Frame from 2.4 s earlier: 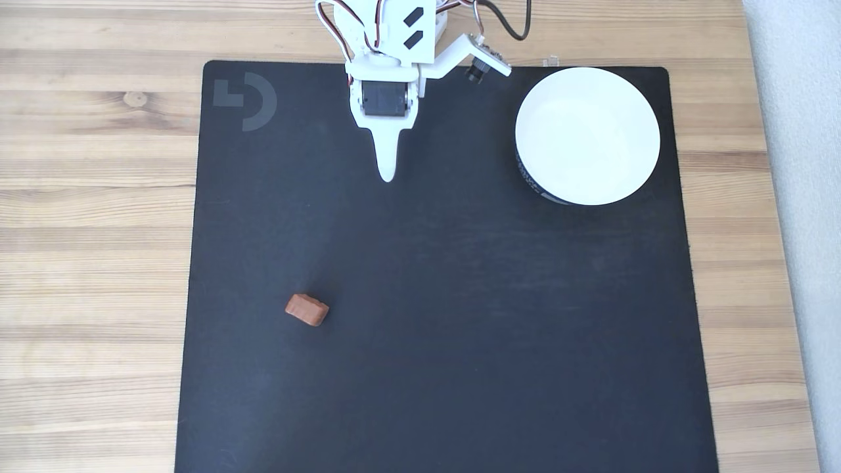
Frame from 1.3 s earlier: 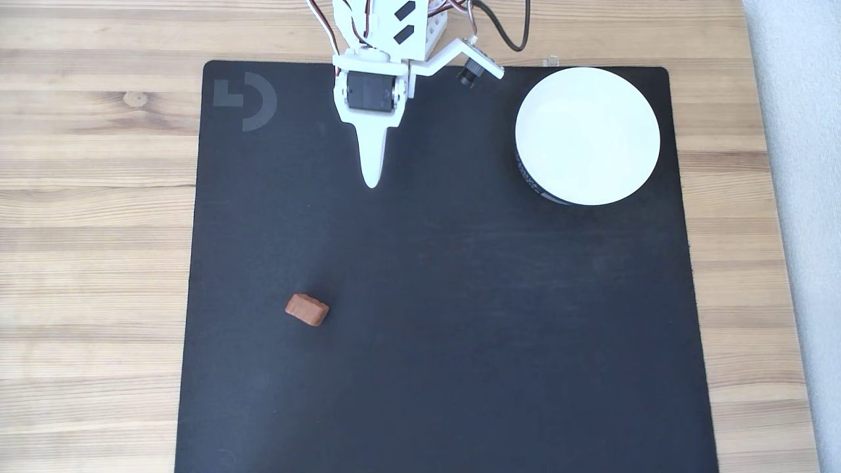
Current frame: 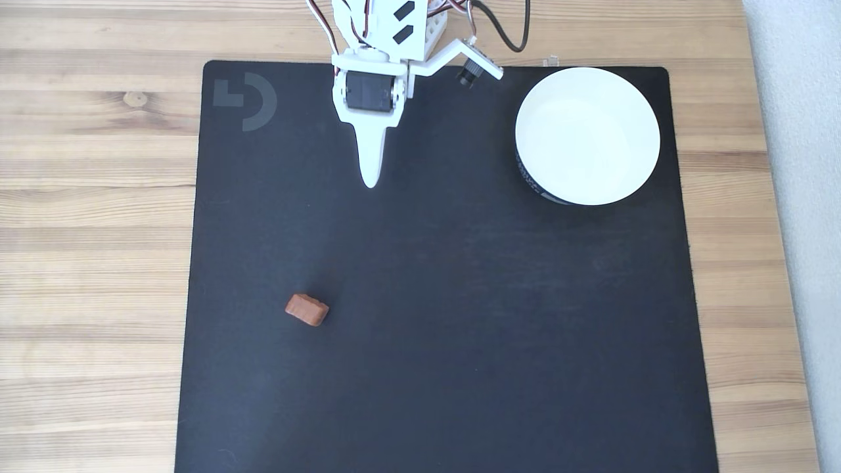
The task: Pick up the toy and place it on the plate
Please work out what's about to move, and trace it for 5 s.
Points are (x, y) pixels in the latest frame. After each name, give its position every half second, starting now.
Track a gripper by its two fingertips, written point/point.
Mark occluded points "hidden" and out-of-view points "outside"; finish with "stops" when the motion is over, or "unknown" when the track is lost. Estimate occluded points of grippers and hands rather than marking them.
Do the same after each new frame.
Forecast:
gripper: (370, 186)/(370, 186) (370, 186)/(370, 186) (370, 186)/(370, 186) (358, 176)/(358, 176) (315, 241)/(315, 241) (229, 261)/(229, 261) (277, 325)/(277, 325) (301, 316)/(301, 316) (304, 309)/(299, 317) (310, 298)/(282, 337) (316, 288)/(282, 322)

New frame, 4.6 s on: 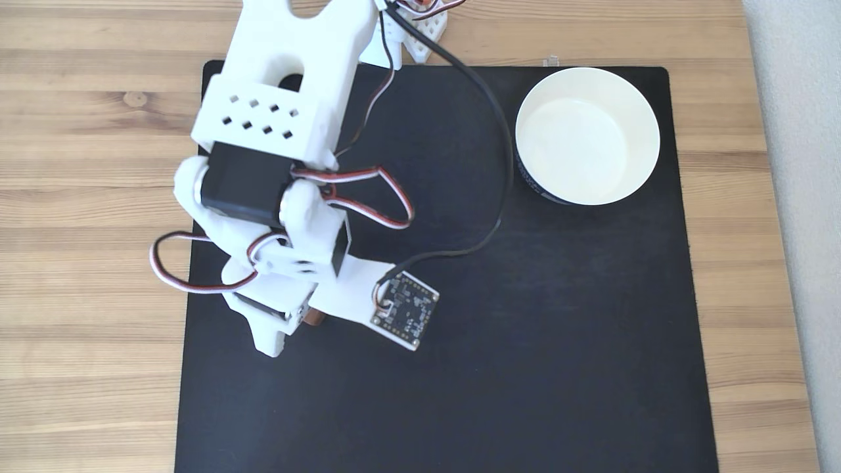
brown toy block: (307, 310) (307, 310) (307, 310) (307, 310) hidden hidden hidden hidden hidden hidden (411, 334)
gripper: (313, 293)/(283, 331) (316, 286)/(283, 320) (313, 266)/(281, 299) (306, 274)/(274, 310) (307, 290)/(276, 326) (314, 285)/(285, 319) (319, 285)/(292, 318) (318, 289)/(301, 309) (315, 293)/(302, 309) (315, 297)/(311, 303) (405, 335)/(402, 342)

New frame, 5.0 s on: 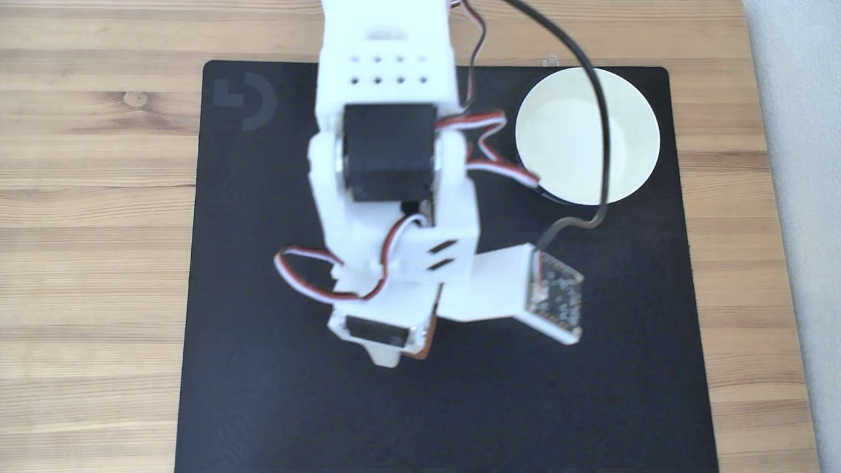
brown toy block: (411, 334) (685, 200) (621, 114) (584, 119) (584, 177) (585, 168) stops
gripper: (405, 335)/(402, 342) (668, 212)/(669, 217) (615, 112)/(616, 115) (576, 123)/(577, 128) (577, 125)/(581, 142) (575, 135)/(575, 135) (401, 202)/(401, 202) (377, 191)/(377, 191) stops

